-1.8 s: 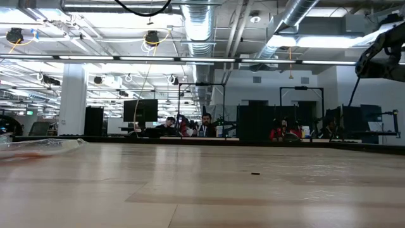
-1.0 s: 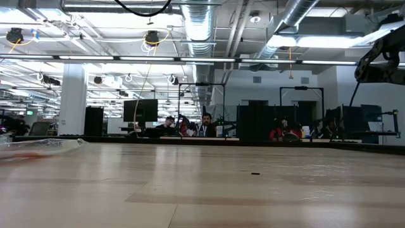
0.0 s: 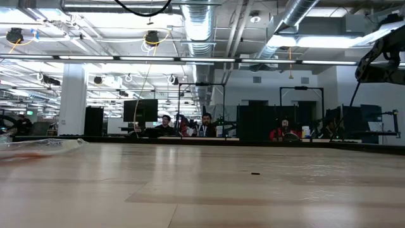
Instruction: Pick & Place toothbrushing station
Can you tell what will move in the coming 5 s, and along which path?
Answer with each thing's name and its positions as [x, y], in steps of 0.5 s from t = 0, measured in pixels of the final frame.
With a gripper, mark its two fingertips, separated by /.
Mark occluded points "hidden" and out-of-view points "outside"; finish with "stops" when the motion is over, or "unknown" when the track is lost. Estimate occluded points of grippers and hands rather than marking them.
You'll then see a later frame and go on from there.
robot's left gripper: outside outside outside outside outside outside outside outside outside outside [214, 17]/[220, 6]
robot's right gripper: outside outside outside outside outside outside outside [302, 17]/[302, 17] [289, 21]/[289, 21] [294, 16]/[294, 16] [296, 15]/[296, 15]

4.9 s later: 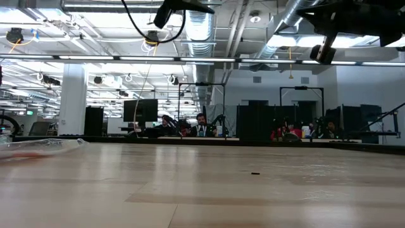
robot's left gripper: [215, 11]/outside [188, 46]/[191, 42] [101, 65]/[101, 65] [34, 86]/[50, 86] outside/[10, 109] outside outside outside outside [17, 156]/[20, 155] [31, 149]/[32, 149]
robot's right gripper: [296, 14]/[296, 14] [287, 8]/[287, 8] [280, 21]/[280, 21] [282, 20]/[282, 20] [282, 20]/[282, 20] [282, 20]/[282, 20] [282, 21]/[282, 21] [282, 21]/[282, 21] [280, 16]/[280, 16] stops

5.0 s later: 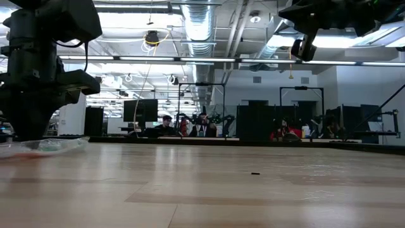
small clear plastic packet: [48, 146] [47, 139] [57, 123] [92, 94] [134, 62] [173, 27] hidden hidden hidden hidden hidden
robot's left gripper: [31, 149]/[32, 149] [33, 146]/[33, 146] [50, 124]/[50, 124] [95, 94]/[95, 94] [144, 59]/[144, 59] [178, 26]/[178, 26] outside outside outside outside outside
robot's right gripper: [280, 15]/[280, 15] [280, 15]/[280, 15] [279, 12]/[279, 12] outside outside outside outside outside outside outside outside

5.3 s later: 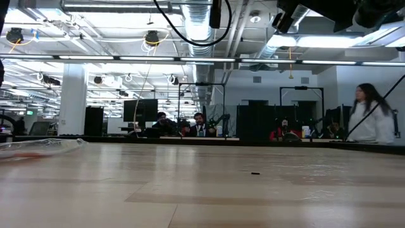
robot's left gripper: outside outside outside outside [262, 2]/outside outside outside outside outside stops

